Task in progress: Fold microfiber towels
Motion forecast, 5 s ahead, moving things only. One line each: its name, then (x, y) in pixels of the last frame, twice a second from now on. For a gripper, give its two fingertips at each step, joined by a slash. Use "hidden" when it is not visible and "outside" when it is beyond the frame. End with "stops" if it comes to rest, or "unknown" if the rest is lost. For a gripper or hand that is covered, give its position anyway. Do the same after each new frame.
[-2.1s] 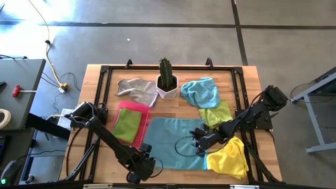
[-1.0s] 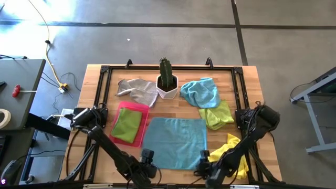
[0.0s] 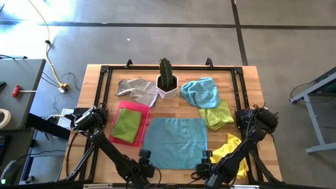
flat blue microfiber towel: (175, 143) (175, 144) (175, 145) (174, 147) (174, 147) (174, 142) (175, 138) stops
robot's left gripper: (147, 165)/(146, 169) (145, 168)/(145, 168) (145, 168)/(145, 168) (141, 167)/(141, 167) (143, 156)/(143, 156) (145, 141)/(145, 141) (146, 128)/(146, 128) (148, 125)/(148, 125) (148, 123)/(148, 125) (148, 118)/(147, 124) (154, 123)/(154, 128)
robot's right gripper: (200, 172)/(200, 167) (204, 171)/(204, 165) (205, 169)/(205, 164) (205, 168)/(205, 167) (203, 163)/(203, 163) (201, 144)/(201, 144) (202, 133)/(202, 133) (201, 131)/(201, 130) (203, 134)/(204, 129) (206, 136)/(208, 131) (202, 137)/(206, 135)

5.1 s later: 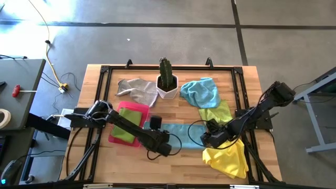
flat blue microfiber towel: (175, 136) (180, 136) (184, 136) (188, 137) (191, 137) (184, 137) (183, 137) stops
robot's left gripper: (157, 125)/(156, 131) (160, 130)/(159, 136) (155, 129)/(154, 135) (152, 134)/(151, 139) (151, 136)/(149, 142) (150, 138)/(149, 144) (150, 139)/(148, 145) (150, 139)/(148, 145) (152, 139)/(151, 145) (152, 139)/(151, 145) (149, 142)/(148, 148)
robot's right gripper: (202, 137)/(206, 134) (198, 137)/(202, 135) (201, 137)/(202, 136) (219, 132)/(219, 132) (209, 131)/(209, 131) (189, 131)/(189, 131) (179, 133)/(179, 133) (173, 136)/(177, 133) (179, 137)/(183, 132) (173, 146)/(176, 140) (182, 139)/(186, 133)

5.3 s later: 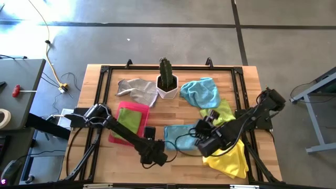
robot's left gripper: (150, 139)/(149, 146) (154, 133)/(153, 139) (170, 140)/(170, 146) (171, 137)/(172, 143) (168, 136)/(171, 142) (163, 131)/(168, 138) (164, 134)/(169, 139) (163, 135)/(170, 138) (165, 137)/(173, 139) (169, 135)/(176, 136) (172, 138)/(172, 138)
robot's right gripper: (194, 126)/(198, 120) (199, 120)/(201, 115) (203, 113)/(204, 108) (204, 114)/(205, 109) stops

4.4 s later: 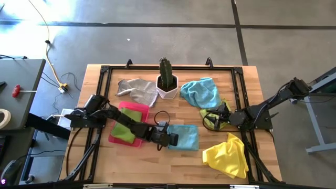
flat blue microfiber towel: (183, 138) (183, 138) (162, 139) (141, 140) (125, 138) (129, 125) (130, 119) stops
robot's left gripper: (170, 135)/(177, 137) (172, 137)/(172, 137) (162, 146)/(162, 146) (129, 148)/(129, 148) (128, 127)/(128, 127) (133, 115)/(133, 115) (132, 109)/(132, 110) (135, 110)/(135, 111) (140, 102)/(139, 110) (160, 116)/(160, 124) (154, 106)/(155, 114)

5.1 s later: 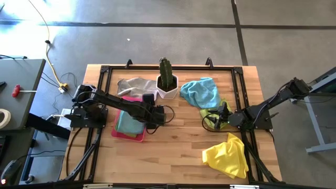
flat blue microfiber towel: (131, 118) (131, 118) (131, 118) (131, 117) (131, 117) (132, 115) (134, 111) (135, 113) stops
gray microfiber towel: (139, 89) (139, 89) (139, 89) (139, 89) (139, 89) (140, 89) (141, 88) (145, 91) (154, 103) (162, 115) (172, 125)
robot's left gripper: (153, 106)/(153, 113) (142, 92)/(145, 98) (134, 80)/(140, 84) (126, 84)/(132, 88) (125, 87)/(131, 91) (127, 87)/(132, 90) (131, 91)/(131, 91) (131, 91)/(131, 91) (143, 76)/(143, 76) (159, 100)/(159, 100) (179, 109)/(179, 109)

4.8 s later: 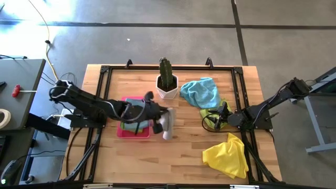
gray microfiber towel: (167, 122) (181, 129) (177, 139) (175, 141) (176, 141) (176, 140) (175, 138) (176, 138) (177, 138) (177, 141) (181, 143)
robot's left gripper: (170, 109)/(170, 109) (178, 128)/(178, 128) (167, 147)/(167, 148) (168, 145)/(168, 145) (171, 133)/(171, 133) (172, 128)/(172, 128) (172, 125)/(172, 125) (172, 125)/(172, 125) (172, 123)/(172, 123) (171, 124)/(171, 124) (167, 144)/(167, 144)
robot's right gripper: (206, 117)/(208, 112) (206, 117)/(208, 112) (206, 117)/(208, 112) (206, 117)/(208, 112) (205, 113)/(207, 110) (198, 124)/(198, 119) (184, 136)/(185, 130) (176, 145)/(177, 140) (177, 147)/(178, 143) (178, 148)/(178, 148) (186, 144)/(186, 144)

